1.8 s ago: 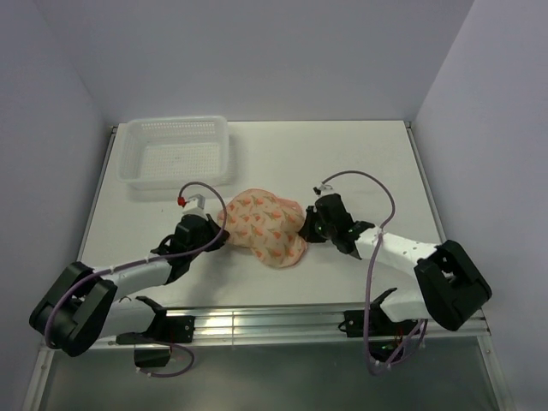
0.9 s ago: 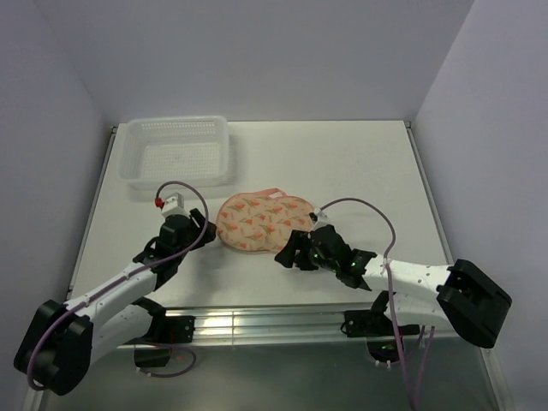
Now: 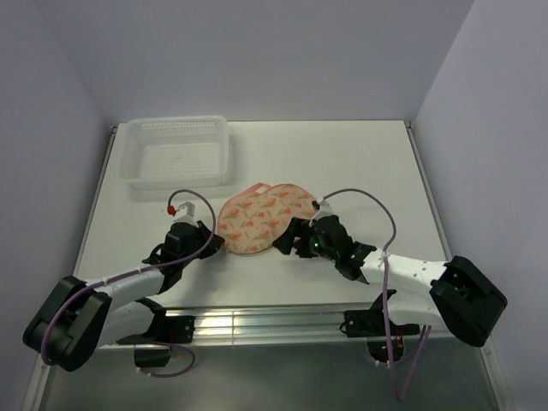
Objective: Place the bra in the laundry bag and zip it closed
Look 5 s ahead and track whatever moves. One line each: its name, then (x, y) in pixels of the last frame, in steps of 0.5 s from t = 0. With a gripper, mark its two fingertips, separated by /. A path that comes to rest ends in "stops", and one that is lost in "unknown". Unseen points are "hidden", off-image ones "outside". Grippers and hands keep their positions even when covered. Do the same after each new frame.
peach floral laundry bag: (265, 217) (271, 217) (273, 217) (275, 218) (277, 218) (277, 218) (277, 217) (277, 215) (277, 214) stops
robot's left gripper: (221, 240)/(223, 239) (232, 243)/(240, 240) (233, 253)/(236, 253) (234, 266)/(242, 266) (246, 261)/(254, 263) (251, 262)/(251, 262) (252, 262)/(252, 262) (254, 261)/(254, 261) (262, 262)/(262, 262) (280, 262)/(280, 262) (280, 262)/(280, 262)
robot's right gripper: (274, 242)/(293, 244) (281, 224)/(296, 229) (271, 253)/(286, 256) (268, 253)/(281, 256) (267, 253)/(280, 256) (267, 253)/(279, 255) (272, 244)/(287, 248) (287, 238)/(287, 238) (283, 235)/(301, 237) (281, 241)/(293, 248) (280, 243)/(291, 251)

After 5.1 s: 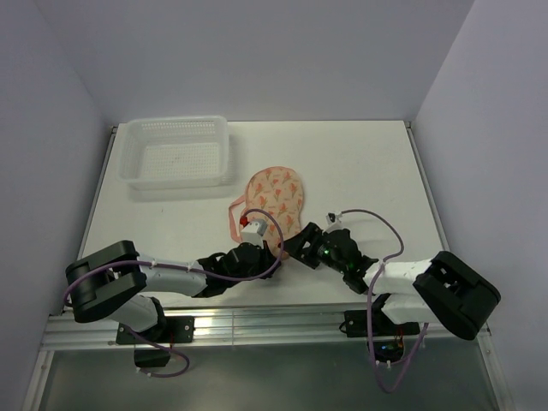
peach floral laundry bag: (274, 212) (274, 211) (264, 212) (265, 215) (257, 216) (258, 219) (258, 227) (270, 224) (272, 224) (281, 222) (285, 220)
robot's left gripper: (280, 262)/(280, 262) (280, 259)/(280, 259) (280, 258)/(280, 258) (256, 258)/(256, 258) (267, 256)/(267, 256) (274, 258)/(274, 258) (264, 254)/(264, 254) (250, 257)/(250, 257) (244, 259)/(244, 259) (267, 255)/(267, 255) (268, 257)/(268, 257)
robot's right gripper: (279, 244)/(290, 253) (281, 246)/(294, 255) (287, 240)/(287, 240) (301, 233)/(301, 233) (290, 237)/(305, 244) (284, 246)/(289, 248) (304, 230)/(304, 230) (318, 221)/(318, 221) (316, 211)/(331, 219) (281, 244)/(294, 250) (278, 245)/(278, 245)

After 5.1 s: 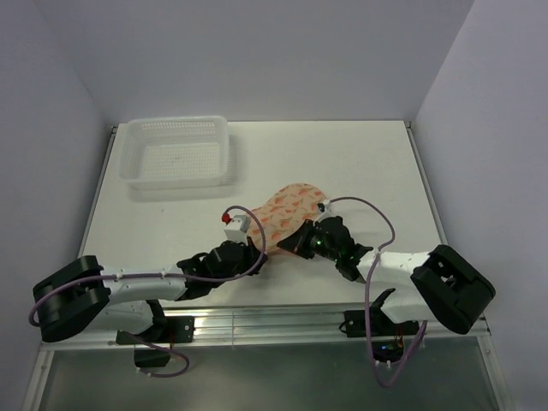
peach floral laundry bag: (285, 220) (277, 215) (278, 212) (278, 211) (281, 207) (292, 206) (275, 211) stops
robot's left gripper: (266, 256)/(266, 256) (249, 255)/(249, 255) (259, 259)/(259, 259) (273, 259)/(273, 259) (258, 248)/(258, 248) (240, 246)/(240, 246) (250, 254)/(250, 254) (255, 262)/(267, 265) (262, 248)/(268, 250) (262, 246)/(262, 246) (256, 245)/(256, 245)
robot's right gripper: (279, 243)/(279, 243) (301, 231)/(301, 231) (288, 238)/(302, 242) (279, 247)/(290, 252) (292, 238)/(292, 238) (298, 242)/(298, 242) (287, 243)/(287, 243) (284, 238)/(284, 238) (284, 238)/(284, 238) (286, 240)/(286, 240) (288, 243)/(288, 243)

